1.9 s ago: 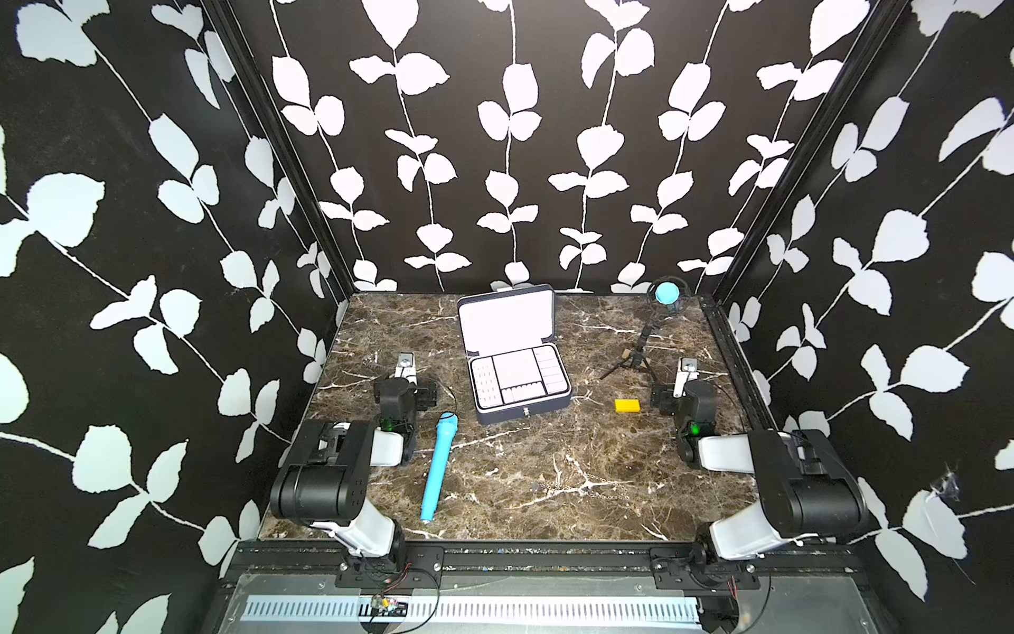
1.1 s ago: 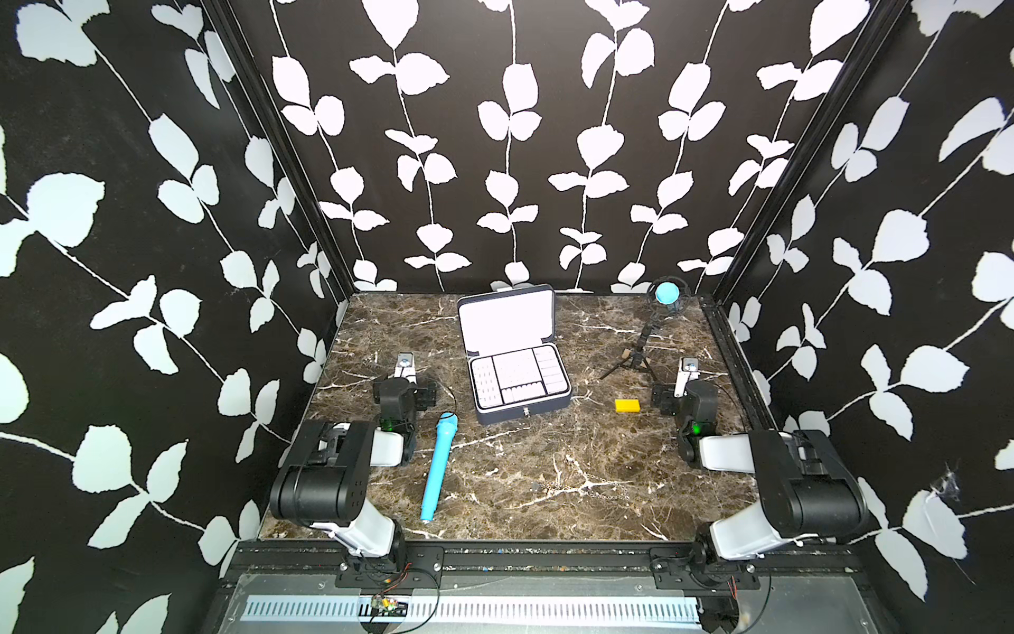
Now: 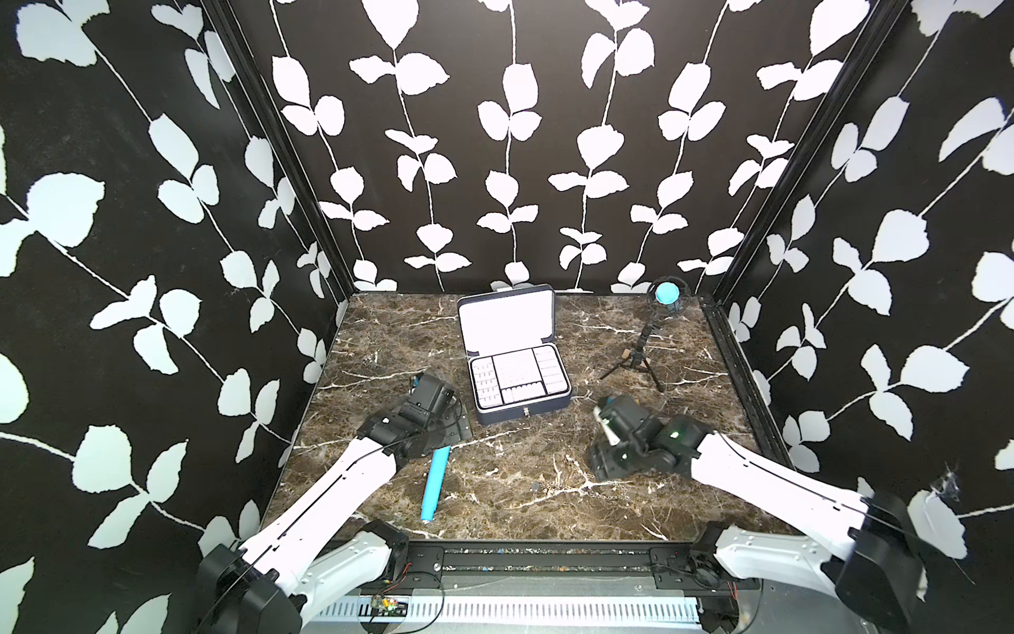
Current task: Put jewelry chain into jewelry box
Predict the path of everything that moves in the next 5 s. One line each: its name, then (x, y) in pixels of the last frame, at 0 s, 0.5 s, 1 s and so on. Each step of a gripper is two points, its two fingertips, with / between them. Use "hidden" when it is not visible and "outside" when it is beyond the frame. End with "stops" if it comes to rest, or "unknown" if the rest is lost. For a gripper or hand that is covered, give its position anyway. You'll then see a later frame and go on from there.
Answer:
thin silver jewelry chain: (456, 409) (456, 409) (456, 409) (456, 409) (456, 409) (462, 418) (485, 427) (510, 454) (522, 480) (529, 486) (532, 487)
robot's left gripper: (424, 437)/(465, 423) (434, 440)/(474, 427) (431, 436)/(471, 423) (428, 438)/(468, 424) (427, 438)/(467, 424) (438, 427)/(475, 415) (488, 405)/(517, 409) (524, 389)/(538, 410) (557, 424)/(563, 451) (562, 428)/(567, 451) (567, 432)/(571, 449)
robot's right gripper: (590, 464)/(620, 455) (556, 489)/(569, 473) (550, 487)/(557, 478) (545, 486)/(550, 480) (545, 484)/(545, 483) (551, 463)/(552, 463) (573, 447)/(573, 446) (582, 440)/(582, 439) (577, 440)/(577, 440) stops

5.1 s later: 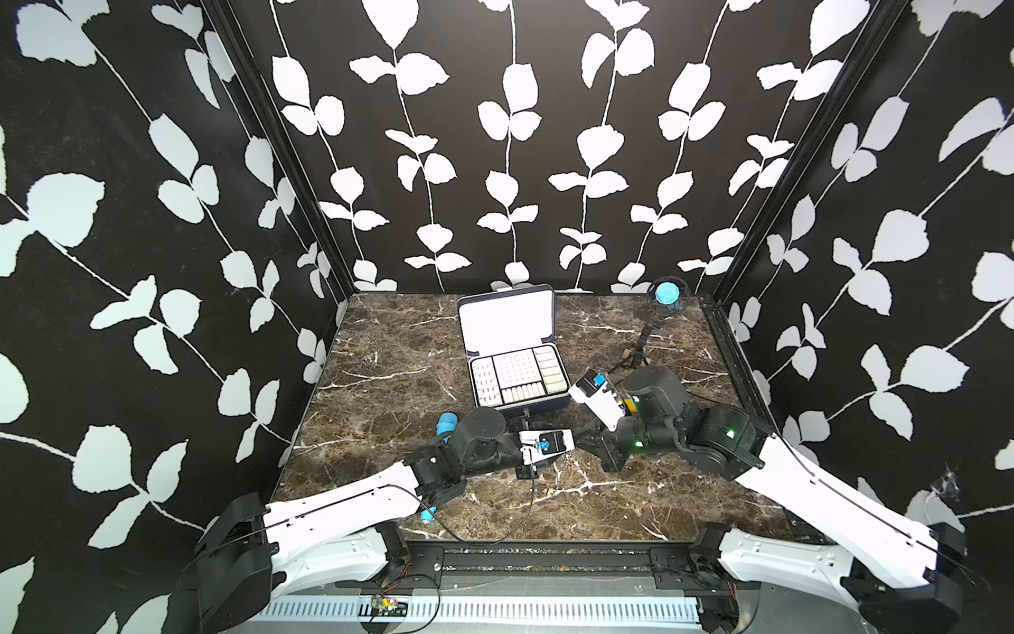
gray jewelry box with white lining: (513, 355) (513, 355) (513, 355) (513, 355) (513, 355) (515, 356) (524, 362) (543, 377) (555, 386) stops
robot's left gripper: (567, 432)/(571, 449) (569, 440)/(569, 443) (548, 431)/(549, 433) (511, 397)/(512, 399) (489, 398)/(491, 399) (487, 400)/(488, 401) (486, 403)/(488, 404) (483, 401)/(485, 402) (483, 401)/(484, 402) (477, 391)/(479, 392) (483, 392)/(485, 393)
robot's right gripper: (572, 440)/(572, 440) (572, 441)/(572, 441) (582, 425)/(615, 407) (567, 401)/(601, 396) (559, 381)/(582, 379) (561, 382)/(578, 382) (567, 393)/(579, 395) (592, 425)/(604, 426) (596, 435)/(623, 436) (600, 373)/(626, 381) (598, 394)/(616, 397)

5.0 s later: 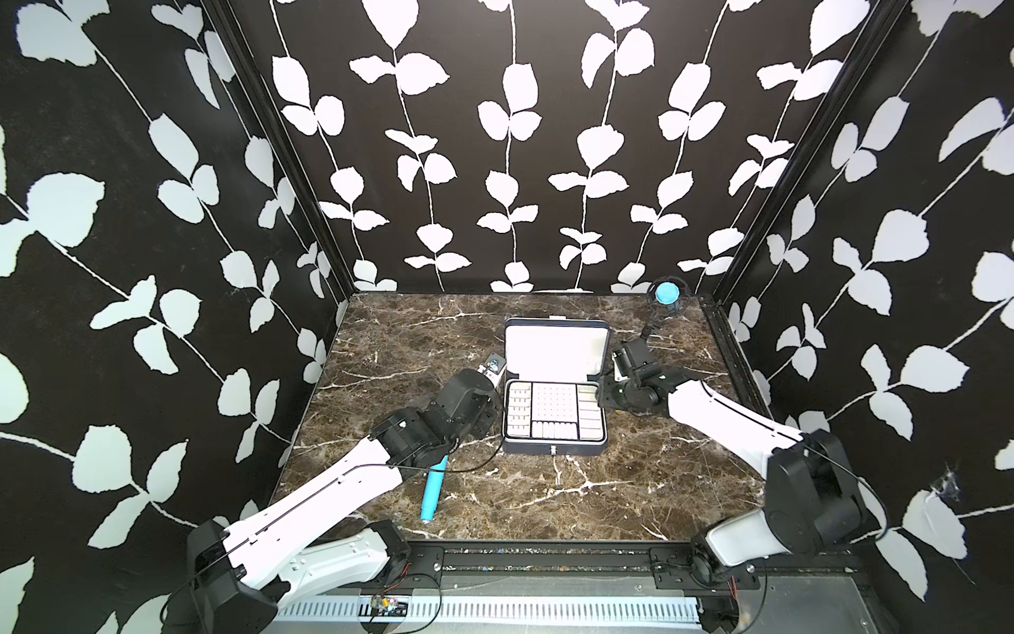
gray jewelry box with white lining: (556, 387) (556, 387) (555, 388) (539, 401) stops
robot's right gripper: (598, 394)/(616, 397) (595, 399)/(604, 400) (597, 400)/(600, 400) (580, 400)/(582, 400) (589, 413)/(593, 413) (584, 394)/(605, 398) (545, 364)/(557, 380) (540, 348)/(549, 368) (537, 348)/(545, 367) (533, 346)/(540, 366) (531, 346)/(537, 365)

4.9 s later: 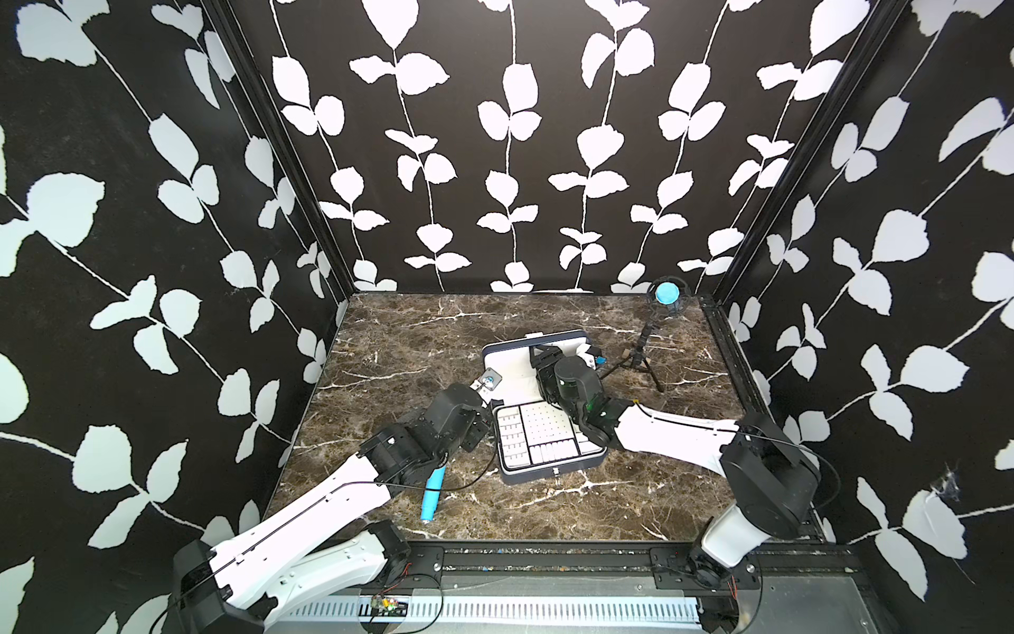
robot's left gripper: (476, 402)/(478, 404) (477, 403)/(478, 404) (476, 403)/(478, 404) (477, 403)/(478, 404) (477, 402)/(478, 403) (477, 403)/(478, 404) (477, 403)/(478, 404) (470, 397)/(472, 398) (469, 373)/(470, 375) (489, 379)/(490, 381) (495, 377)/(496, 379)
robot's right gripper: (532, 345)/(538, 365) (532, 346)/(535, 360) (532, 349)/(535, 359) (532, 351)/(534, 359) (532, 355)/(534, 361) (533, 357)/(534, 362) (534, 353)/(540, 369) (548, 362)/(566, 366) (533, 406)/(549, 384) (504, 429)/(515, 406) (496, 425)/(506, 406)

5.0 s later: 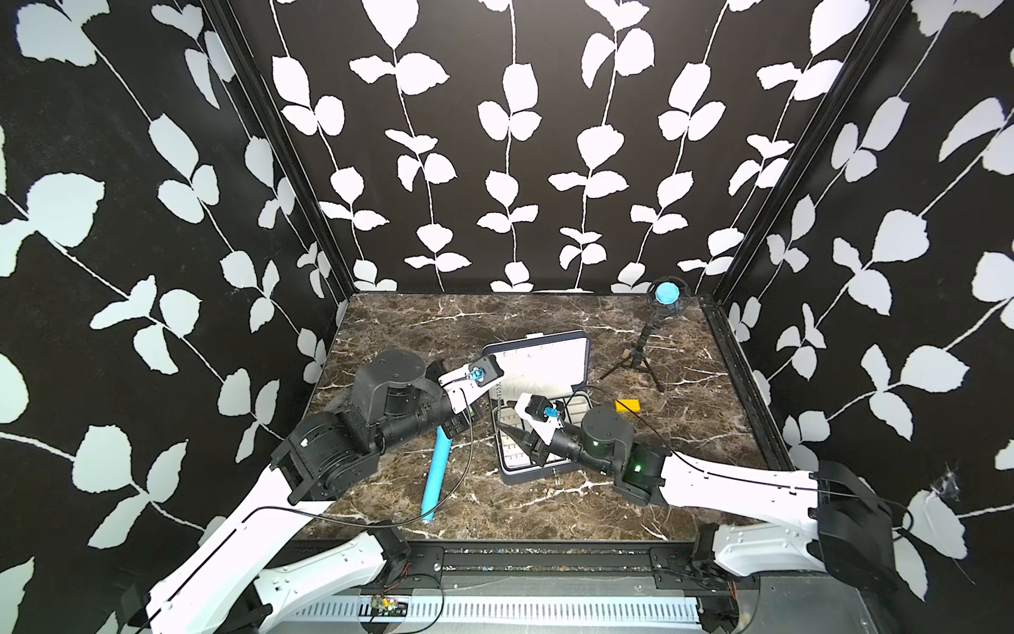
thin silver jewelry chain: (474, 431) (474, 431) (475, 430) (479, 425) (494, 410) (525, 385) (527, 367) stops
robot's left gripper: (495, 377)/(496, 379) (496, 376)/(497, 378) (496, 376)/(497, 378) (497, 377)/(498, 379) (498, 378)/(499, 380) (510, 370)/(511, 371) (505, 358)/(507, 359) (508, 353)/(510, 354) (506, 351)/(508, 351) (503, 351)/(504, 352) (503, 359)/(505, 360)
robot's right gripper: (496, 425)/(506, 406) (498, 419)/(504, 407) (497, 418)/(504, 405) (500, 412)/(500, 411) (510, 408)/(510, 407) (552, 391)/(553, 391) (544, 367)/(544, 367) (542, 351)/(542, 351) (536, 350)/(537, 350) (536, 355)/(536, 355) (536, 358)/(537, 358)

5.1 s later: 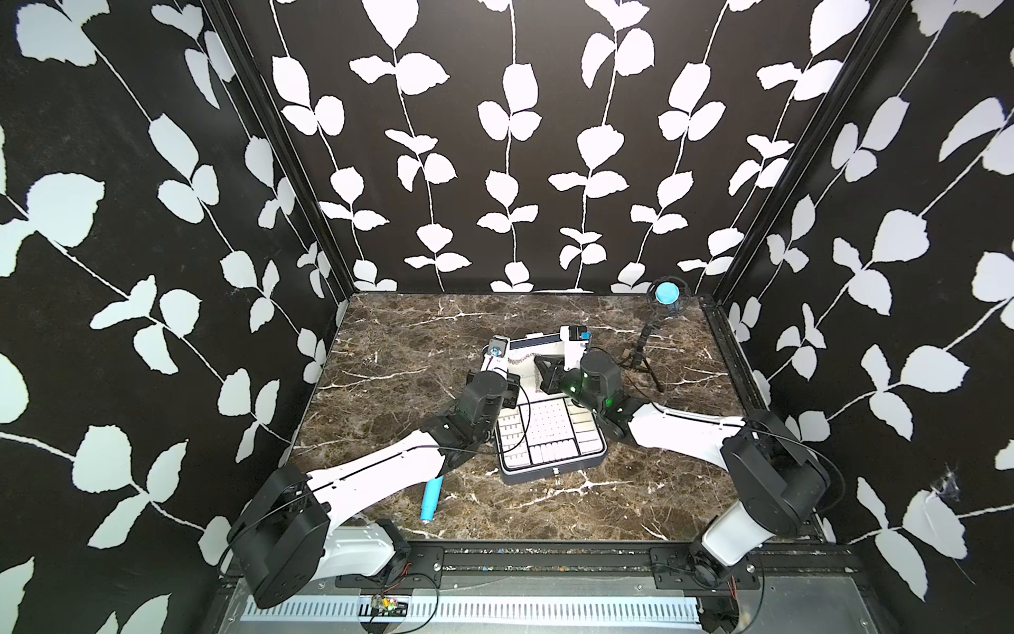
robot's left gripper: (503, 361)/(505, 362) (502, 369)/(503, 370) (501, 371)/(502, 371) (504, 375)/(506, 375) (504, 381)/(506, 381) (508, 391)/(510, 391) (512, 395)/(514, 396) (508, 392)/(521, 396) (473, 374)/(499, 376) (460, 386)/(483, 382) (467, 391)/(489, 388)
robot's right gripper: (536, 358)/(536, 358) (534, 360)/(534, 360) (532, 360)/(535, 359) (531, 359)/(538, 359) (533, 362)/(547, 360) (542, 363)/(558, 361) (545, 366)/(563, 363) (549, 362)/(568, 360) (558, 363)/(580, 351) (567, 378)/(576, 351) (548, 378)/(549, 351)

